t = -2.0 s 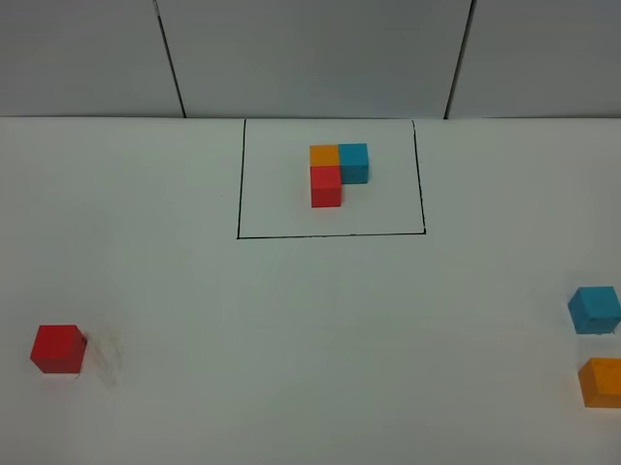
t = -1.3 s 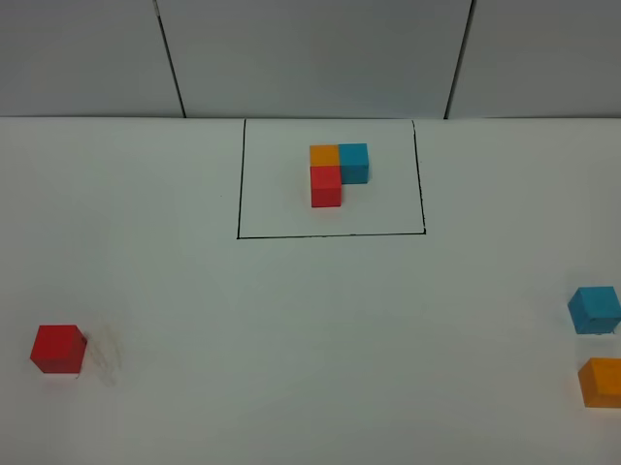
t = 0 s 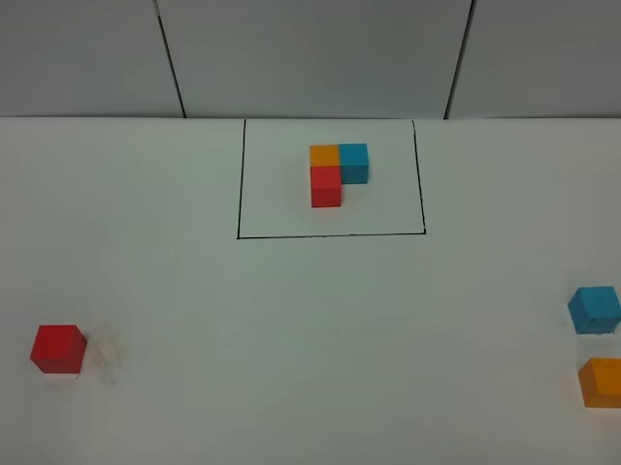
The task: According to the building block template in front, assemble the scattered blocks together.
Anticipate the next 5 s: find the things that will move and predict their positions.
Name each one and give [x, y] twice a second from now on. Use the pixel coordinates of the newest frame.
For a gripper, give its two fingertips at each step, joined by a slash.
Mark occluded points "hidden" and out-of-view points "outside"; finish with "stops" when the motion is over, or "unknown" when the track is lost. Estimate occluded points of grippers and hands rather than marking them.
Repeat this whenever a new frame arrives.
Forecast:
left gripper: outside outside outside outside outside outside outside outside [39, 332]/[0, 336] [70, 353]/[0, 358] [83, 361]/[3, 364]

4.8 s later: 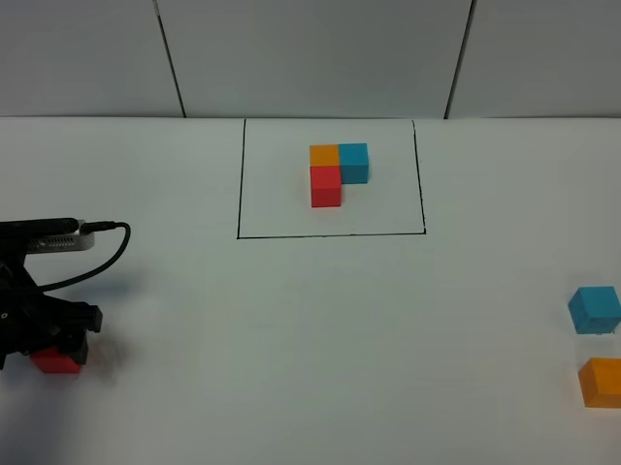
red cube: [58, 349] [58, 349] [52, 349] [59, 349] [31, 325] [83, 314] [135, 303] [186, 307] [231, 309] [248, 305] [265, 303]
left gripper: [81, 362]/[0, 367] [85, 359]/[7, 361] [71, 358]/[23, 357] [77, 359]/[30, 356] [50, 335]/[3, 330] [86, 327]/[73, 309] [122, 319]/[144, 287] [179, 327]/[187, 291] [229, 332]/[226, 294] [246, 327]/[244, 290] [264, 324]/[262, 288]

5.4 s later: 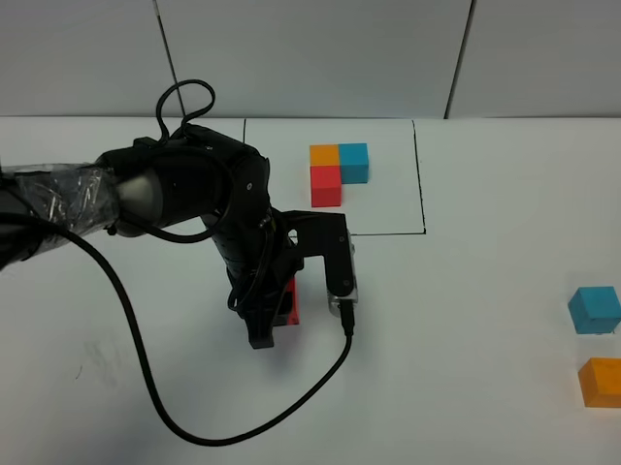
red cube: [278, 301] [276, 321] [276, 322] [278, 327] stops
left gripper: [278, 322]/[277, 287] [277, 340]/[275, 306] [277, 342]/[275, 307] [279, 348]/[278, 313] [283, 349]/[279, 312] [289, 354]/[280, 306] [284, 350]/[273, 291] [272, 333]/[267, 276] [262, 300]/[245, 264] [251, 256]/[212, 253] [158, 213]/[125, 224]

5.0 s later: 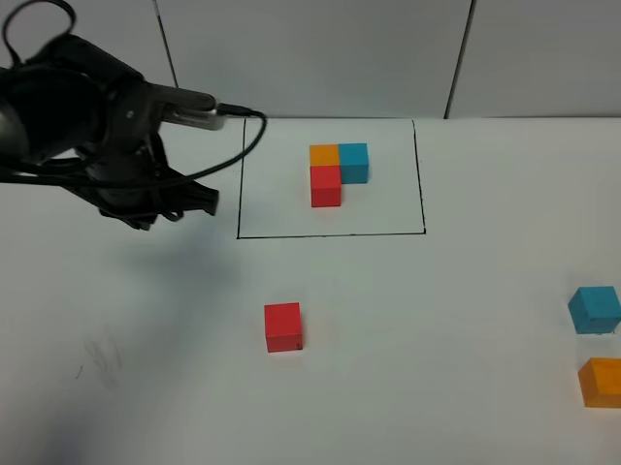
left gripper: [171, 217]/[138, 227] [49, 254]/[36, 262] outside outside outside outside outside outside outside outside outside

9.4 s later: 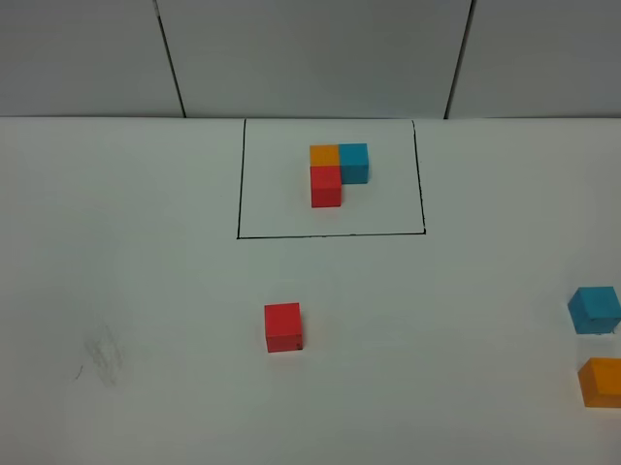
right gripper: outside outside outside [617, 391]/[619, 391] [592, 395]/[619, 394] [576, 396]/[619, 394] [570, 398]/[619, 395] [569, 397]/[619, 395] [573, 398]/[619, 396] [576, 399]/[619, 396] [583, 392]/[619, 389]

